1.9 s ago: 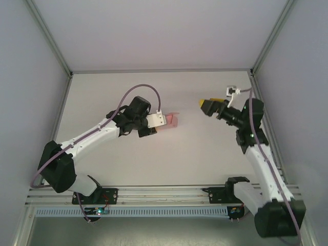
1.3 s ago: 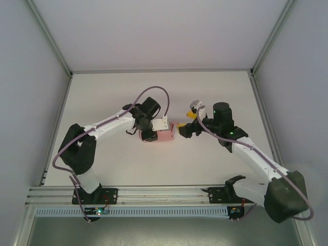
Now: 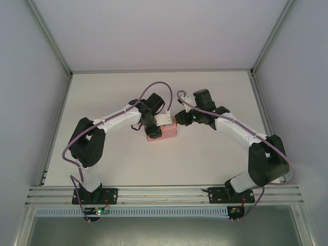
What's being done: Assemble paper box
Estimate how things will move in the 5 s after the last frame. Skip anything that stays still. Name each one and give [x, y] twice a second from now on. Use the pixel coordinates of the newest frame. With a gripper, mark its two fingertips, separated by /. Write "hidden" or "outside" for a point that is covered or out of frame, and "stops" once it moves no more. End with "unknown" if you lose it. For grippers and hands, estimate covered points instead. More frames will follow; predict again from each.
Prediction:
robot's left gripper: [157, 126]/[159, 134] [157, 125]/[160, 134] [158, 125]/[160, 133] [158, 125]/[161, 133] [158, 124]/[161, 132] [158, 124]/[161, 132] [157, 116]/[165, 131] [129, 109]/[146, 117] [139, 116]/[148, 121] [142, 119]/[146, 120] [143, 119]/[143, 119]
robot's right gripper: [175, 117]/[178, 115] [176, 120]/[177, 119] [177, 117]/[178, 116] [176, 116]/[176, 116] [176, 116]/[177, 116] [177, 118]/[178, 118] [176, 118]/[177, 118] [176, 119]/[176, 119] [175, 120]/[175, 120] stops

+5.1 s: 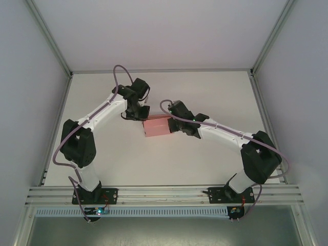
pink paper box: [158, 126] [158, 126] [159, 125] [160, 126] [162, 131] [163, 132] [164, 132] [164, 132] [166, 137] [163, 136] [161, 137]
robot's left gripper: [143, 118]/[143, 118] [143, 120]/[144, 119] [145, 118]/[145, 118] [146, 120]/[147, 120] [147, 125]/[147, 125] [147, 124]/[148, 124] [148, 124]/[148, 124] [145, 127]/[151, 128] [139, 130]/[155, 136] [146, 134]/[162, 142] [136, 130]/[153, 128]
robot's right gripper: [173, 121]/[173, 121] [172, 121]/[173, 121] [172, 119]/[172, 119] [173, 124]/[174, 124] [169, 131]/[176, 129] [173, 124]/[186, 124] [172, 120]/[181, 122] [174, 122]/[179, 124] [176, 123]/[180, 125] [173, 123]/[176, 125] [173, 124]/[176, 125]

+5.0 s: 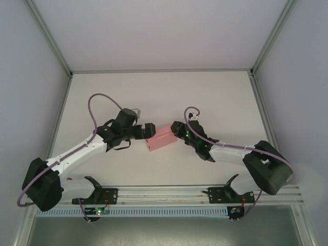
robot's left gripper: [137, 130]/[153, 128] [139, 138]/[149, 132] [142, 137]/[148, 134] [149, 133]/[151, 133] [153, 131]/[155, 131] [151, 127]/[159, 129] [143, 123]/[160, 128] [153, 116]/[168, 126] [158, 125]/[171, 135] [149, 125]/[163, 136] [146, 126]/[160, 137]
robot's right gripper: [173, 124]/[176, 125] [171, 124]/[174, 125] [171, 124]/[173, 125] [173, 121]/[175, 121] [176, 119]/[177, 118] [175, 116]/[178, 116] [170, 119]/[177, 120] [175, 115]/[185, 117] [173, 114]/[187, 110] [174, 131]/[169, 112] [171, 136]/[163, 123]

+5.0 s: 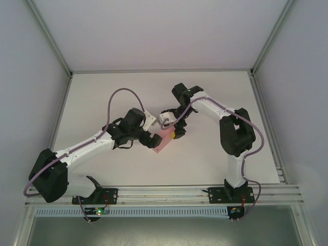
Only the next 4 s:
pink paper box: [165, 137] [167, 123] [168, 115] [165, 116] [166, 120] stops
robot's left gripper: [146, 126]/[160, 137] [144, 126]/[158, 137] [137, 124]/[153, 133] [134, 124]/[151, 132] [134, 124]/[151, 131] [119, 120]/[137, 121] [90, 119]/[108, 115] [92, 118]/[110, 115] [94, 117]/[112, 115]
robot's right gripper: [171, 136]/[162, 123] [172, 134]/[169, 128] [178, 105]/[179, 98] [171, 120]/[171, 111] [171, 134]/[170, 117] [178, 114]/[190, 99] [210, 116]/[229, 114] [212, 114]/[230, 113] [214, 111]/[232, 110]

